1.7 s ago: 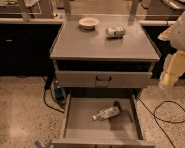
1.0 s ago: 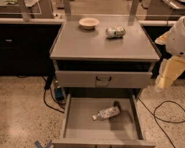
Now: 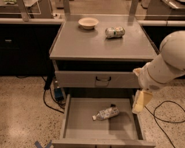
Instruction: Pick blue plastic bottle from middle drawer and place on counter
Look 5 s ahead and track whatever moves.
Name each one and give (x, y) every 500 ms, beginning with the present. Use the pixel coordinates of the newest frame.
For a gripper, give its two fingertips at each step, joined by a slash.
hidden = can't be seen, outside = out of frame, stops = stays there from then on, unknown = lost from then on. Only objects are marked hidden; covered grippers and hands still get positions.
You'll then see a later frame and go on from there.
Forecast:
robot gripper with yellow fingers: (135, 112)/(133, 71) (131, 116)/(129, 76) (127, 119)/(125, 82) (123, 123)/(121, 89) (119, 126)/(118, 95) (118, 128)/(117, 97) (115, 129)/(115, 99) (112, 129)/(112, 101) (108, 129)/(108, 102) (104, 131)/(104, 104) (103, 129)/(103, 109)

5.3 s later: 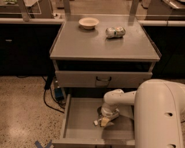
clear plastic bottle with blue label: (108, 117) (108, 117) (108, 117) (109, 116) (112, 113) (115, 102) (118, 96) (118, 92) (119, 80) (119, 68) (119, 56)
robot gripper with yellow fingers: (102, 126)/(103, 113) (102, 125)/(103, 115) (102, 125)/(103, 115) (103, 125)/(103, 114) (106, 122)/(104, 111) (108, 113)/(106, 102) (111, 108)/(109, 97) (111, 105)/(108, 93) (111, 94)/(108, 82) (111, 83)/(107, 70) (111, 72)/(106, 59)

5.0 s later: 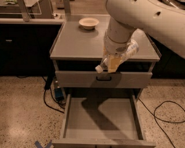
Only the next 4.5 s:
clear plastic bottle with blue label: (119, 56) (119, 49) (120, 40) (123, 41) (126, 42) (128, 44) (127, 45) (127, 45) (126, 45) (126, 44)
robot gripper with yellow fingers: (111, 72)/(106, 59) (112, 65)/(106, 52) (115, 55)/(108, 43) (118, 54)/(111, 43) (120, 53)/(115, 43) (122, 53)/(117, 43) (121, 54)/(117, 43) (121, 54)/(117, 43) (121, 53)/(116, 42) (124, 57)/(116, 33)

